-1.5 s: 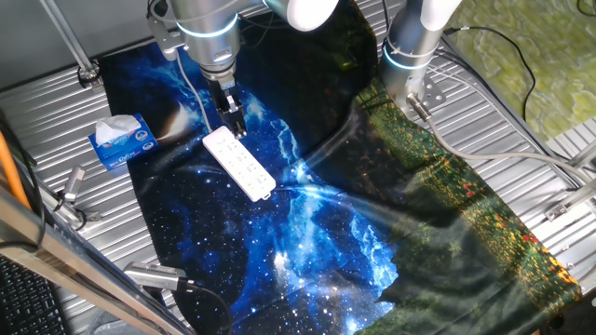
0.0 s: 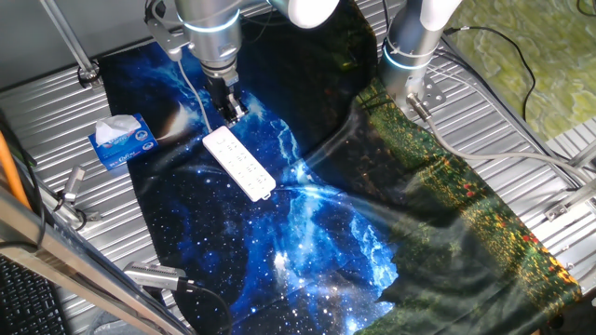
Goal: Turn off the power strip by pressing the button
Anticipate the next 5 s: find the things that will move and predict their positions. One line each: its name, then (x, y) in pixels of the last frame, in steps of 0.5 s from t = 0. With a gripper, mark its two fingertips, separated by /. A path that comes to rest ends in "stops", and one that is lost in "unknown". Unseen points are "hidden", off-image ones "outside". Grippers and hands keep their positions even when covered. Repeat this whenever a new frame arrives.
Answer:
gripper: (231, 125)/(230, 124) (231, 124)/(231, 124) (231, 124)/(231, 124) (227, 123)/(224, 120) (219, 123)/(204, 110) (210, 128)/(187, 107) (202, 131)/(185, 113) (204, 131)/(187, 113) (207, 131)/(189, 112) (209, 131)/(186, 111) (209, 132)/(186, 109)

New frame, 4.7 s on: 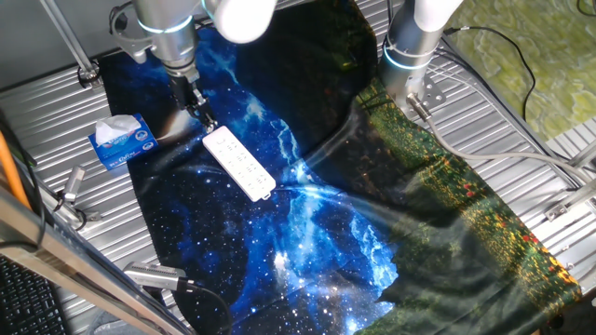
gripper: (209, 131)/(186, 110) (208, 132)/(187, 109) (206, 129)/(192, 108) (210, 128)/(196, 109) (215, 133)/(200, 114) (216, 138)/(201, 119) (218, 140)/(203, 122) (220, 144)/(204, 126) (219, 144)/(204, 126) (218, 131)/(201, 112) (207, 126)/(189, 107)

